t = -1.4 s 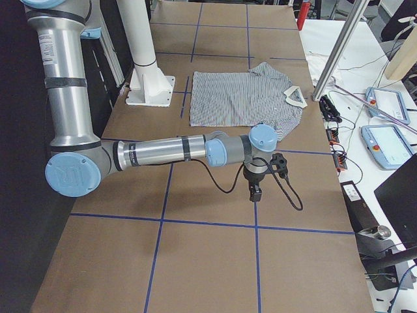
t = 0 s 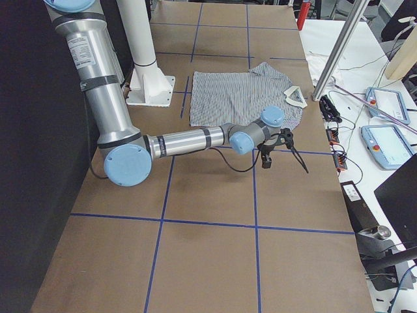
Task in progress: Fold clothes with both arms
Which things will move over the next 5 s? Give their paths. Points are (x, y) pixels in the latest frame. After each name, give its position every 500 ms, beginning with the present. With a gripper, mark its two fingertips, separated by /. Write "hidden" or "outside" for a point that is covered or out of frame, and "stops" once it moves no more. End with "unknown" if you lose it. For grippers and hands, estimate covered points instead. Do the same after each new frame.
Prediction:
robot's left gripper: outside outside outside outside outside outside outside outside outside outside (256, 9)/(252, 13)
robot's right gripper: (260, 150)/(264, 167) (282, 131)/(279, 145) (281, 134)/(276, 145) (281, 135)/(276, 145) (280, 137)/(277, 144) (279, 134)/(279, 134) (275, 113)/(275, 113) (278, 107)/(278, 107) (282, 111)/(282, 111) (287, 103)/(284, 109) (289, 96)/(284, 108)

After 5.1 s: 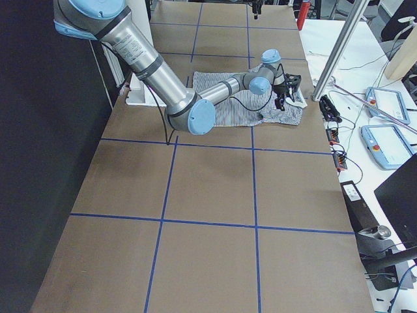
robot's left gripper: (259, 16)/(255, 20) (263, 37)/(262, 42) (267, 54)/(268, 59) (265, 61)/(266, 65) (264, 62)/(265, 66) (265, 64)/(265, 65) (269, 68)/(269, 68) (269, 77)/(269, 77) (273, 78)/(273, 79) (269, 73)/(270, 75) (251, 64)/(252, 66)
robot's right gripper: (288, 98)/(283, 110) (278, 104)/(272, 118) (271, 113)/(265, 127) (270, 113)/(265, 128) (269, 112)/(265, 127) (269, 111)/(264, 126) (269, 111)/(264, 126) (269, 112)/(264, 127) (269, 113)/(264, 128) (269, 104)/(264, 119) (245, 97)/(238, 110)

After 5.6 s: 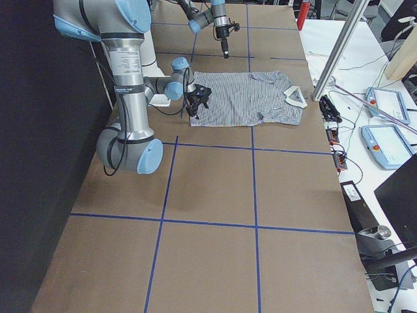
striped polo shirt: (247, 98) (247, 98) (247, 98) (247, 98) (247, 98) (247, 98) (247, 98) (247, 98) (247, 98) (242, 97) (236, 96)
robot's left gripper: (227, 60)/(227, 60) (223, 62)/(224, 62) (223, 62)/(224, 62) (223, 62)/(224, 62) (210, 66)/(212, 67) (199, 68)/(201, 72) (197, 70)/(199, 75) (197, 71)/(199, 76) (196, 72)/(198, 75) (196, 73)/(196, 73) (188, 66)/(188, 66)
robot's right gripper: (207, 109)/(199, 119) (196, 118)/(188, 126) (194, 121)/(187, 128) (192, 123)/(192, 123) (192, 119)/(192, 119) (190, 118)/(190, 119) (190, 119)/(190, 119) (190, 118)/(190, 118) (190, 118)/(190, 118) (190, 118)/(190, 118) (180, 112)/(180, 112)

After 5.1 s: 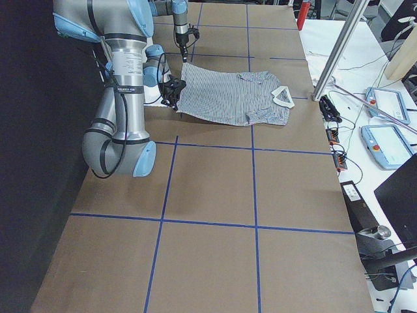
striped polo shirt: (234, 96) (240, 96) (246, 96) (252, 97) (256, 98) stops
robot's left gripper: (185, 63)/(185, 63) (193, 62)/(193, 62) (230, 62)/(230, 62) (255, 62)/(255, 62) (262, 65)/(262, 65) (262, 65)/(262, 65) stops
robot's right gripper: (177, 110)/(177, 110) (190, 106)/(190, 106) (233, 109)/(232, 109) (263, 116)/(263, 116) (276, 120)/(276, 120) (279, 119)/(279, 119) (280, 120)/(279, 120) (280, 115)/(277, 119) (269, 114)/(266, 120) (244, 119)/(239, 126) (237, 121)/(231, 128)

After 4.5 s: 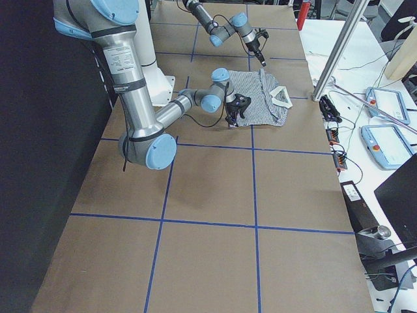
striped polo shirt: (257, 98) (257, 98) (257, 98) (244, 101) (230, 105) (216, 109) (209, 110) stops
robot's left gripper: (263, 65)/(265, 67) (263, 65)/(264, 68) (263, 66)/(264, 68) (263, 66)/(264, 68) (263, 65)/(264, 67) (261, 65)/(263, 66) (246, 63)/(248, 64) (219, 67)/(220, 69) (210, 75)/(212, 78) stops
robot's right gripper: (243, 119)/(238, 126) (236, 121)/(231, 128) (233, 122)/(228, 129) (230, 125)/(230, 126) (216, 119)/(216, 119) (175, 109)/(174, 109) (164, 107)/(159, 112) (185, 99)/(174, 108) (197, 97)/(186, 107) (201, 97)/(189, 107) (201, 98)/(190, 107)

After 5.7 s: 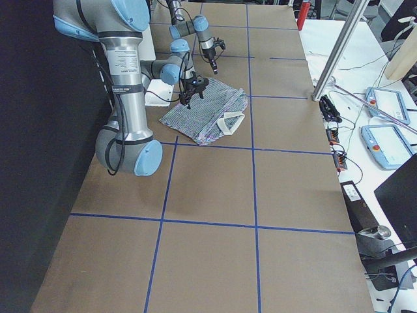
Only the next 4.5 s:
striped polo shirt: (207, 111) (207, 111) (207, 111) (207, 111) (209, 108) (212, 105) (219, 100) (232, 95) (238, 93) (238, 93)
robot's left gripper: (216, 75)/(216, 75) (216, 76)/(216, 76) (213, 77)/(214, 80) (213, 79)/(214, 81) (213, 80)/(213, 80) (221, 74)/(221, 74) (240, 68)/(240, 68) (271, 69)/(271, 69) (278, 61)/(279, 63) (265, 52)/(266, 55)
robot's right gripper: (202, 99)/(190, 109) (202, 99)/(190, 108) (202, 97)/(190, 107) (202, 97)/(190, 107) (202, 98)/(190, 107) (202, 98)/(190, 108) (202, 99)/(191, 108) (203, 97)/(192, 107) (210, 91)/(199, 101) (213, 87)/(206, 97)

